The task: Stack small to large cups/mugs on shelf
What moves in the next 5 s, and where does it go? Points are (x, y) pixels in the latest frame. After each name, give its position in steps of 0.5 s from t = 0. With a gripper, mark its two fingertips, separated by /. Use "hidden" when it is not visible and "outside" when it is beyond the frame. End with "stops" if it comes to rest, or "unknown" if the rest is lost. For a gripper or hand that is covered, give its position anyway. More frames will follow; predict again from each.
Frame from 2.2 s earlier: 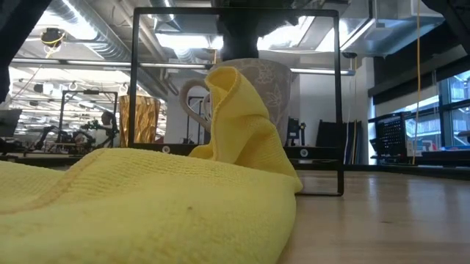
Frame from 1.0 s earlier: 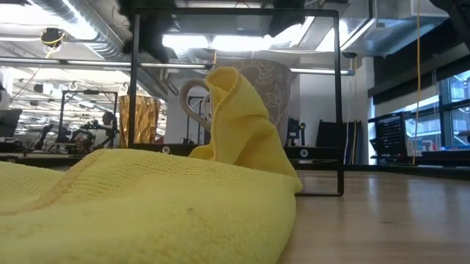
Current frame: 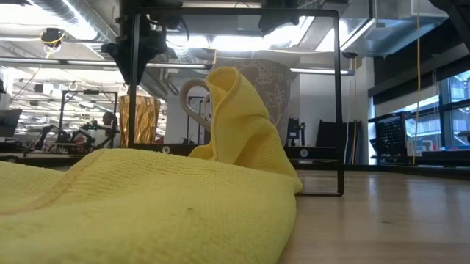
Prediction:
gold faceted cup: (139, 122) (139, 122) (139, 122) (138, 122) (137, 120) (167, 95) (217, 56) hidden hidden hidden hidden
robot's left gripper: (129, 85)/(136, 85) (127, 97)/(132, 97) (129, 99)/(134, 98) (121, 116)/(126, 115) (127, 115)/(128, 115) (157, 70)/(157, 70) (209, 63)/(209, 63) (223, 88)/(223, 88) (225, 94)/(225, 94) stops
robot's right gripper: (258, 28)/(262, 33) (261, 31)/(264, 35) (261, 30)/(264, 34) (259, 29)/(263, 34) (257, 28)/(261, 32) (263, 34)/(268, 38) (284, 43)/(289, 47) (290, 46)/(295, 50) (288, 45)/(293, 49) (284, 43)/(289, 47) (285, 44)/(290, 48)

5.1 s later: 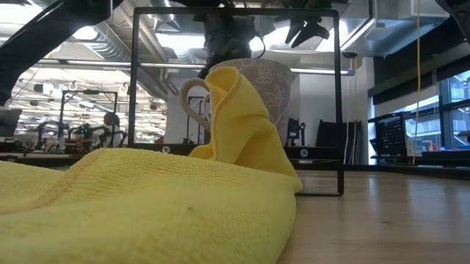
robot's left gripper: (227, 96)/(228, 96) (225, 104)/(226, 103) (230, 101)/(232, 100) (234, 99)/(236, 98) (237, 99)/(239, 97) (237, 85)/(239, 83) (222, 83)/(224, 81) (221, 82)/(224, 80) (222, 57)/(224, 55) (212, 54)/(214, 52) (212, 54)/(214, 52)
robot's right gripper: (285, 44)/(290, 48) (285, 44)/(290, 48) (286, 45)/(291, 49) (286, 45)/(291, 49) (286, 44)/(291, 48) (286, 44)/(291, 48) (286, 45)/(291, 49) (294, 50)/(299, 54) (273, 65)/(276, 70) (274, 96)/(278, 102) (256, 89)/(261, 96)

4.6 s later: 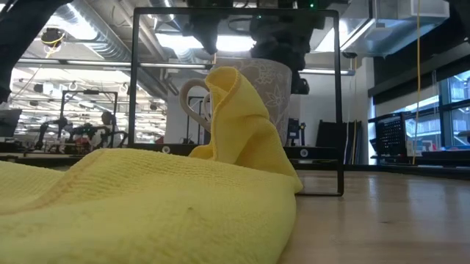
robot's left gripper: (212, 54)/(214, 52) (212, 54)/(215, 52) (213, 70)/(215, 69) (205, 64)/(207, 62) (207, 40)/(209, 37) outside outside outside (122, 44)/(122, 39) (116, 92)/(116, 88) (116, 92)/(116, 88)
robot's right gripper: (271, 97)/(275, 104) (253, 86)/(258, 92) (252, 86)/(256, 92) (249, 85)/(254, 91) (242, 26)/(245, 35) outside outside outside (373, 5)/(367, 15) (358, 64)/(355, 71) (358, 67)/(355, 73)

